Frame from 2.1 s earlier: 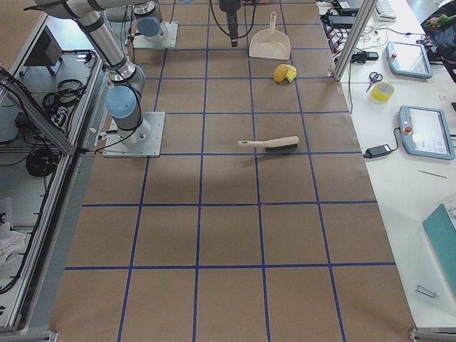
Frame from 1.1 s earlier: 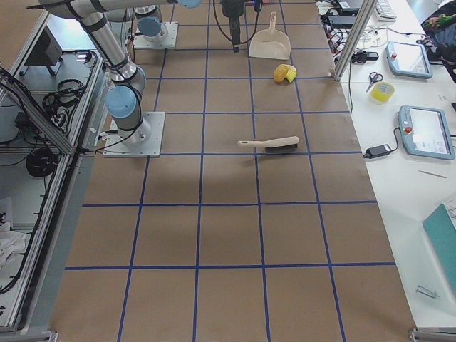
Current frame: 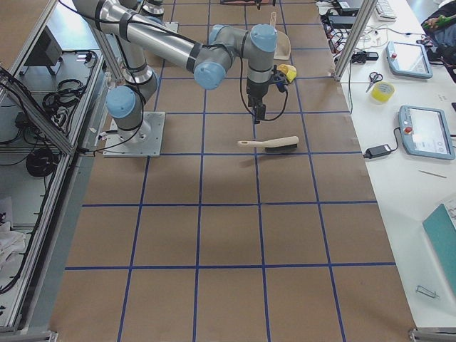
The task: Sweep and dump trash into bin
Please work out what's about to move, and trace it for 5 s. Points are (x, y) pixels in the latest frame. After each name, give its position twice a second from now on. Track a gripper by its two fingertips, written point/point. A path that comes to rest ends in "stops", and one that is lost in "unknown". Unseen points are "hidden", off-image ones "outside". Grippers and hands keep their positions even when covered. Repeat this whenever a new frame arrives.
beige hand brush with black bristles: (274, 145) (274, 145) (274, 145) (274, 145) (274, 145) (274, 145) (279, 132) (284, 119) (288, 107) (287, 96) (287, 86)
robot's left gripper: (273, 8)/(259, 11) (278, 17)/(264, 18) (279, 21)/(264, 20) (278, 23)/(264, 23) (275, 24)/(267, 24) (273, 25)/(268, 24) stops
robot's right gripper: (251, 107)/(257, 123) (252, 122)/(258, 139) (249, 131)/(255, 147) (249, 135)/(254, 151) (249, 138)/(254, 152) (249, 142)/(252, 150) (251, 143)/(253, 147) (262, 127)/(264, 131) (266, 104)/(267, 109) (266, 87)/(266, 91) (267, 82)/(267, 85)

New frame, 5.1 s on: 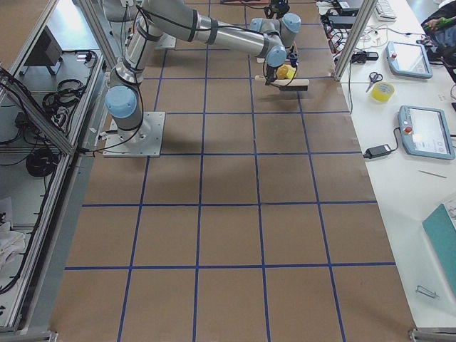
beige hand brush with black bristles: (286, 83) (285, 79) (285, 72) (284, 64) (283, 56) (280, 48) (279, 45) (277, 47) (274, 49) (266, 52) (255, 55)
orange potato-like lump: (281, 73) (281, 70) (278, 67) (272, 62) (268, 60) (265, 60) stops
yellow sponge piece: (291, 74) (291, 72) (290, 66) (288, 59) (286, 54) hidden hidden hidden (281, 49) stops
pale yellow bread piece: (286, 69) (285, 67) (284, 62) (282, 55) (280, 49) (280, 45) stops
robot's right gripper: (267, 81)/(267, 85) (266, 77)/(267, 81) (265, 69)/(266, 72) (264, 60)/(264, 64) (263, 50)/(262, 54) (260, 44)/(260, 48) (258, 38)/(257, 42) (257, 34)/(256, 38) (253, 37)/(252, 41) (246, 46)/(245, 49) (236, 42)/(234, 44)

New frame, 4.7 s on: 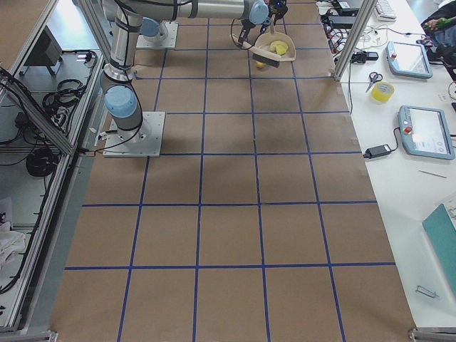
beige hand brush with black bristles: (261, 54) (250, 56) (247, 57) (247, 57) (252, 54) (256, 50) (259, 47) (257, 46) (255, 47) (265, 60) (277, 80)
beige dustpan: (275, 44) (275, 44) (275, 44) (275, 44) (275, 44) (275, 44) (275, 44) (275, 44) (275, 43) (275, 39) (275, 35)
orange potato-like lump: (261, 61) (262, 58) (263, 57) (262, 57) hidden hidden hidden hidden (269, 48) (269, 45) (269, 41)
yellow sponge piece: (281, 50) (281, 50) (281, 50) (281, 50) (282, 50) (282, 50) (282, 50) (282, 50) (282, 49) (281, 45) (281, 41)
pale yellow bread piece: (279, 46) (279, 46) (279, 46) (279, 46) (279, 46) (279, 46) (279, 46) (279, 46) (279, 45) (279, 40) (279, 36)
robot's left gripper: (274, 26)/(269, 26) (274, 26)/(269, 27) (274, 27)/(269, 27) (274, 27)/(269, 27) (273, 27)/(269, 27) (274, 27)/(269, 27) (274, 27)/(269, 27) (274, 26)/(269, 26) (273, 26)/(268, 26) (273, 23)/(268, 23) (271, 15)/(267, 15)
robot's right gripper: (242, 44)/(240, 47) (232, 44)/(230, 46) (229, 48)/(227, 50) (230, 50)/(228, 53) (235, 47)/(234, 50) (241, 43)/(239, 46) (240, 40)/(239, 43) (238, 37)/(237, 40) (234, 37)/(232, 40) (246, 52)/(245, 54) (255, 79)/(255, 82)

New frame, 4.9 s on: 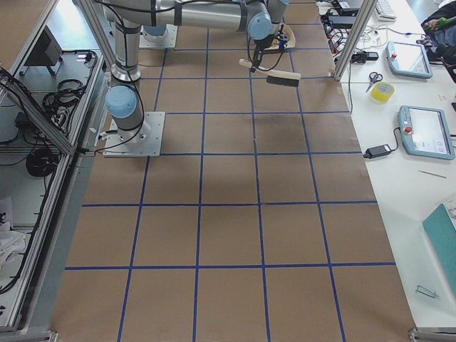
beige hand brush with black bristles: (276, 74) (279, 94) (282, 115) (284, 131) (282, 134) (281, 137) (281, 140) (281, 143) stops
robot's left gripper: (272, 17)/(267, 17) (269, 9)/(265, 9) outside outside outside outside outside outside stops
robot's right gripper: (253, 70)/(252, 73) (261, 98)/(261, 103) (262, 120)/(263, 124) (260, 131)/(261, 135) (259, 133)/(259, 137) (257, 135)/(258, 140) (258, 137)/(258, 142) (259, 142)/(259, 146) (258, 142)/(259, 146) (259, 142)/(259, 147) (261, 131)/(263, 147)

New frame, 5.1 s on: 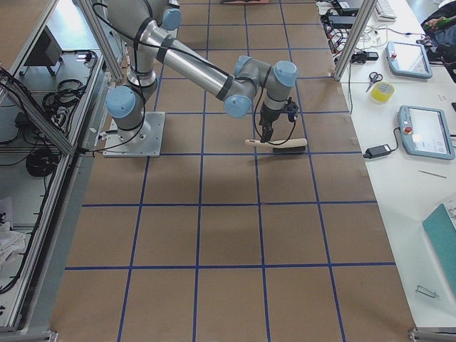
beige dustpan: hidden hidden (278, 1) (277, 15) (276, 28) (274, 33) (273, 39) stops
robot's left gripper: outside outside outside (276, 2)/(271, 2) (278, 14)/(273, 13) (278, 18)/(273, 17) (277, 22)/(272, 21) (277, 21)/(271, 20) (278, 9)/(272, 10) outside/(266, 1) outside
robot's right gripper: (261, 126)/(262, 143) (254, 97)/(251, 113) (251, 67)/(249, 81) (246, 47)/(245, 62) (242, 44)/(242, 58) stops

